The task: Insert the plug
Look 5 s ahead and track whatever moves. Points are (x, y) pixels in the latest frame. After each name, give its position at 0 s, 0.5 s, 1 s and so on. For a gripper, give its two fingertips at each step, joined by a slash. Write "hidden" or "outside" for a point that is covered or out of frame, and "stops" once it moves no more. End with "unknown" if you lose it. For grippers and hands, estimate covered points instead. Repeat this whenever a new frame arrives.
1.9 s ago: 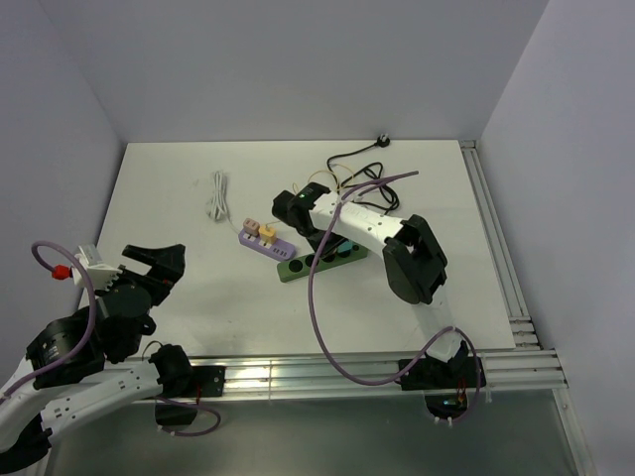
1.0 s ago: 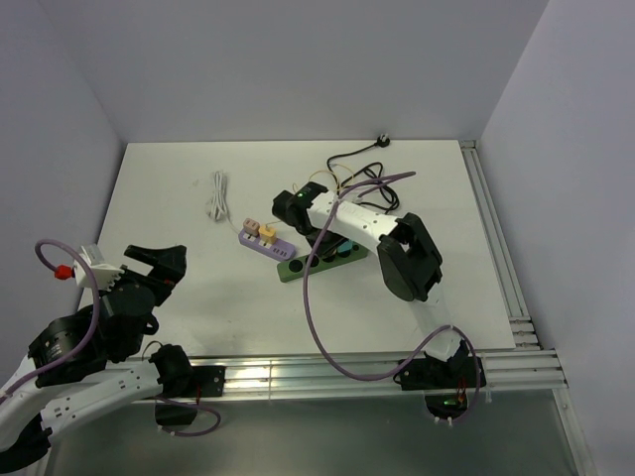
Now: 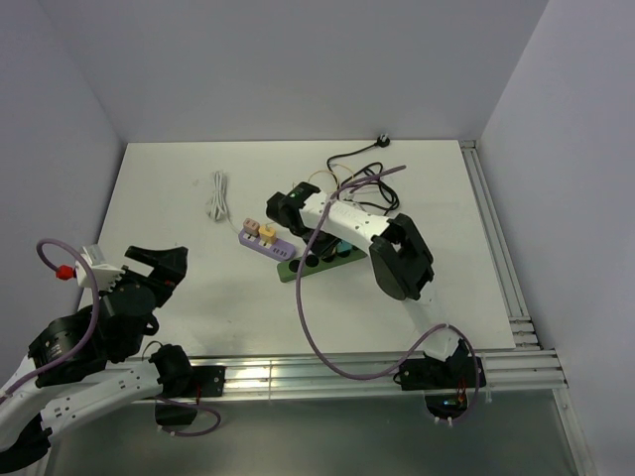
robot's right gripper: (326, 250)/(332, 257) (326, 252)/(332, 259) (326, 254)/(332, 261) (327, 255)/(334, 262) (326, 255)/(334, 262) (323, 253)/(334, 261) (314, 256)/(334, 270) (305, 261)/(336, 273) (310, 247)/(331, 258) (321, 254)/(339, 265) (323, 252)/(335, 259)

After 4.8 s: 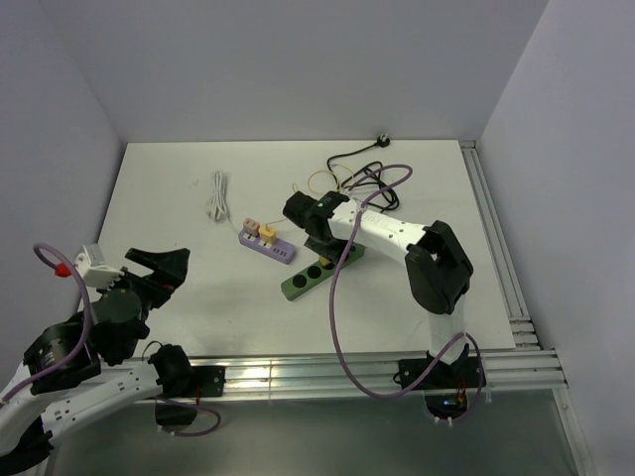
robot's left gripper: (164, 270)/(185, 250) (163, 269)/(185, 249) (165, 270)/(187, 249) (168, 270)/(189, 249) (170, 268)/(192, 249) (170, 269)/(193, 249) (175, 268)/(199, 249) (182, 265)/(207, 247) (180, 263)/(206, 247) (191, 256)/(216, 245) (198, 251)/(224, 248)
robot's right gripper: (322, 251)/(338, 261) (325, 254)/(332, 259) (322, 255)/(331, 259) (321, 256)/(331, 259) (322, 258)/(332, 259) (322, 261)/(333, 262) (323, 262)/(333, 265) (318, 269)/(349, 273) (317, 251)/(352, 253) (321, 247)/(349, 252) (320, 255)/(346, 261)

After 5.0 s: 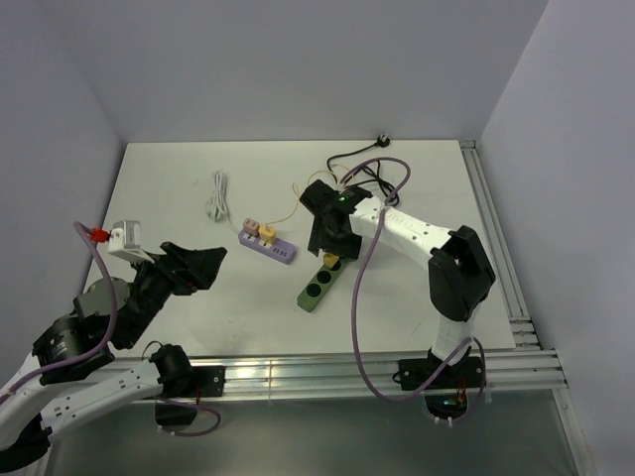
robot's right gripper: (320, 255)/(346, 260) (321, 256)/(347, 262) (326, 256)/(341, 260) (328, 259)/(338, 262) (327, 260)/(337, 261) (328, 261)/(338, 263) (329, 263)/(339, 265) (330, 263)/(340, 264) (329, 261)/(339, 263) (323, 260)/(339, 261) (314, 258)/(341, 260)

